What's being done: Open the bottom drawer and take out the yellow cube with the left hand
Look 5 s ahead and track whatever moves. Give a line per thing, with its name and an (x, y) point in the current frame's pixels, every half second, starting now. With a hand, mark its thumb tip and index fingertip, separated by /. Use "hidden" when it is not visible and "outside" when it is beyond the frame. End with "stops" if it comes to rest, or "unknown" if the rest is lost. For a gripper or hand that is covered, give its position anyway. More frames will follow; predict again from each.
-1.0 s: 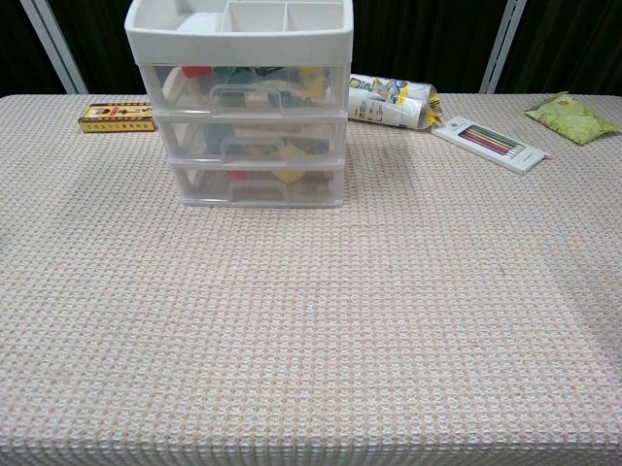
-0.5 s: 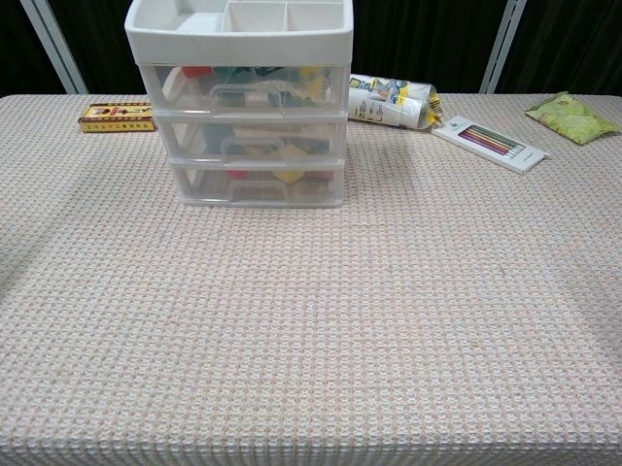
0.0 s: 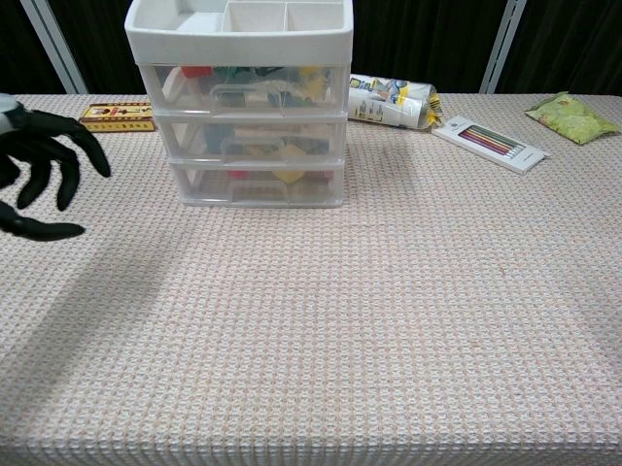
yellow cube: (289, 164) (289, 164) (289, 164) (289, 164) (289, 164) (290, 163) (291, 169) (293, 173) (293, 173) (293, 173) (293, 186)
clear plastic drawer: (260, 172) (260, 172) (260, 172) (260, 172) (260, 172) (261, 171) (262, 176) (263, 181) (263, 181) (263, 181) (264, 192)
left robot hand: (84, 230)/(107, 175) (210, 215)/(223, 191) (252, 209)/(267, 197) (266, 200)/(275, 190) (274, 192)/(270, 183) (280, 191)/(267, 185) (275, 201)/(263, 197) (260, 215)/(256, 211) (238, 173)/(260, 143) (244, 203)/(266, 168) (243, 225)/(266, 202)

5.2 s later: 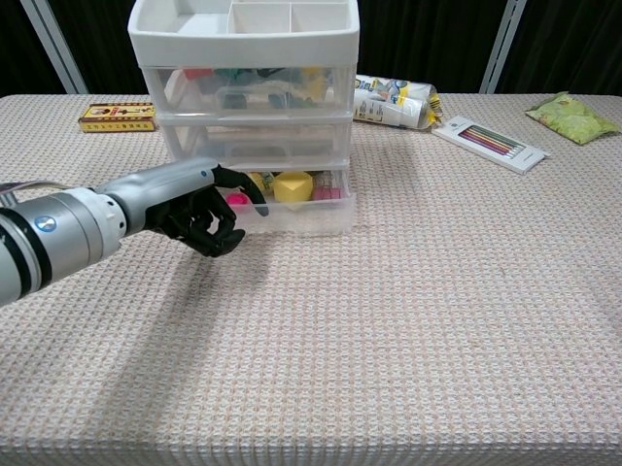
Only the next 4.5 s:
yellow cube: (293, 190) (295, 219) (300, 228) (302, 230) (302, 230) (303, 232) (252, 220) (161, 199) (121, 215) (122, 225)
clear plastic drawer: (264, 196) (266, 223) (267, 233) stops
left robot hand: (243, 233)/(265, 214) (235, 275)/(264, 256) (233, 280)/(276, 230) (251, 244)/(295, 190) (271, 230)/(305, 190) (282, 241)/(308, 210) (237, 225)/(257, 197) (145, 206)/(164, 173) (107, 220)/(122, 189) outside

